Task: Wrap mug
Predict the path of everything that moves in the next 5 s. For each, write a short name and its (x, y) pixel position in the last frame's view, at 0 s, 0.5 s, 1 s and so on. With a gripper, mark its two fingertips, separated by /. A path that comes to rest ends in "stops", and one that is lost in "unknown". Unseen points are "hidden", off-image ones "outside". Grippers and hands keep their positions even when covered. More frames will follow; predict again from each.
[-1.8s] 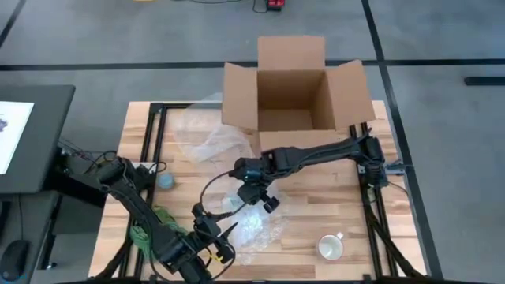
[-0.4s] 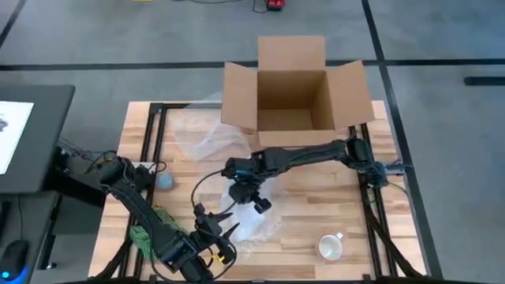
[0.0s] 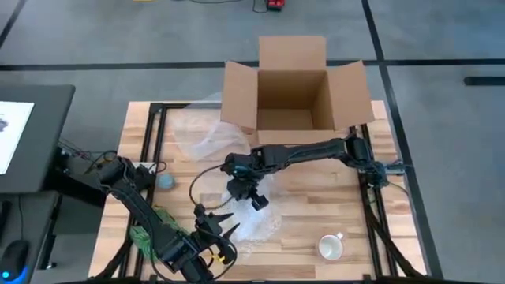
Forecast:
left gripper: (234, 213)/(241, 223) (234, 214)/(241, 223) (235, 219)/(241, 228) (230, 232)/(235, 242) (230, 231)/(236, 241) (230, 230)/(237, 240) (231, 229)/(237, 240) (231, 229)/(237, 239) (231, 229)/(237, 239) (233, 226)/(238, 236) (234, 223)/(240, 233)

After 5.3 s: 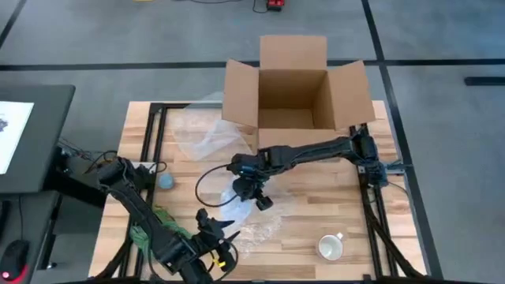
left gripper: (235, 221)/(241, 231) (237, 216)/(243, 227) (238, 214)/(244, 224) (238, 213)/(245, 222) (238, 213)/(244, 222) (236, 212)/(242, 221) (234, 210)/(240, 220) (233, 203)/(240, 213) (234, 189)/(242, 197) (235, 183)/(242, 189) (235, 182)/(241, 188)
right gripper: (241, 196)/(243, 199) (238, 196)/(240, 198) (237, 196)/(239, 198) (234, 192)/(236, 195) (232, 196)/(236, 197) (234, 192)/(240, 196) (237, 186)/(244, 194) (243, 185)/(251, 197) (256, 193)/(261, 207) (257, 194)/(260, 210) (249, 192)/(252, 209)

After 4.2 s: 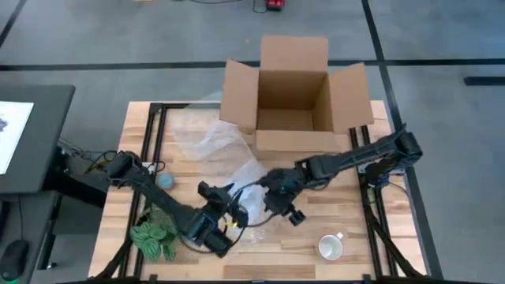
left gripper: (234, 183)/(243, 190) (235, 182)/(242, 189) (235, 181)/(241, 187) (236, 181)/(240, 186) (228, 186)/(231, 191) (219, 192)/(222, 196) (219, 194)/(222, 198) (222, 195)/(225, 199) (220, 193)/(225, 200) stops
right gripper: (261, 196)/(265, 211) (254, 194)/(257, 209) (246, 191)/(249, 208) (238, 189)/(241, 207) (231, 187)/(236, 201) (235, 188)/(239, 195) (239, 191)/(242, 196) (242, 195)/(244, 199) (244, 198)/(246, 200) (239, 197)/(241, 199) (236, 196)/(238, 199)

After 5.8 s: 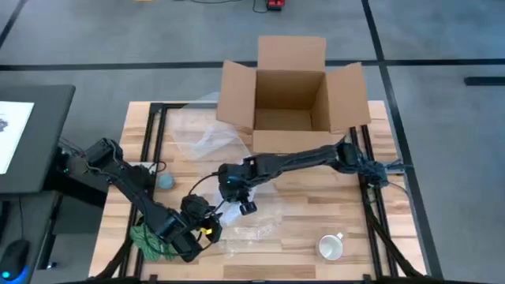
right gripper: (230, 200)/(233, 202) (231, 199)/(234, 201) (234, 191)/(237, 193) (236, 194)/(238, 197) (237, 198)/(239, 200) (238, 201)/(241, 204) (241, 204)/(243, 207) (240, 204)/(242, 206) (239, 206)/(242, 208) (237, 207)/(240, 209) (233, 206)/(235, 208)

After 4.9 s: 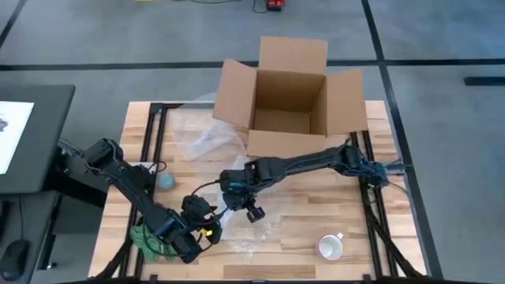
left gripper: (218, 207)/(224, 214) (218, 207)/(224, 215) (219, 208)/(225, 215) (219, 208)/(225, 215) (217, 213)/(223, 220) (214, 221)/(220, 229) (215, 220)/(221, 228) stops
right gripper: (234, 207)/(236, 209) (231, 200)/(233, 203) (233, 193)/(235, 195) (232, 192)/(235, 195) (233, 193)/(235, 195) (234, 194)/(236, 196) (244, 206)/(247, 208) (245, 210)/(249, 213) (243, 199)/(248, 203) stops

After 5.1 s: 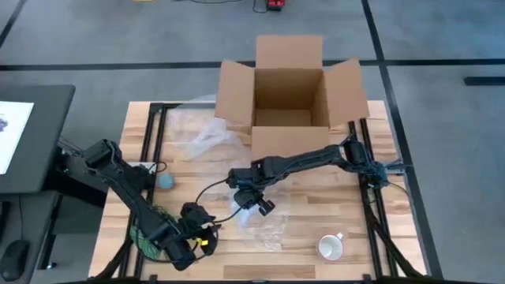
left gripper: (216, 217)/(223, 226) (216, 217)/(223, 226) (217, 217)/(223, 226) (217, 217)/(223, 226) (217, 217)/(223, 226) (217, 217)/(223, 226) (217, 217)/(224, 225) (219, 214)/(225, 223) (222, 210)/(227, 218) (226, 198)/(232, 205) (229, 192)/(235, 200)
right gripper: (241, 201)/(247, 206) (241, 199)/(247, 204) (250, 208)/(256, 213) (261, 218)/(268, 224) (273, 216)/(281, 223) (284, 210)/(292, 219) (284, 205)/(292, 214) (281, 202)/(287, 212) (278, 200)/(282, 212) (282, 196)/(281, 211) (276, 192)/(275, 212)

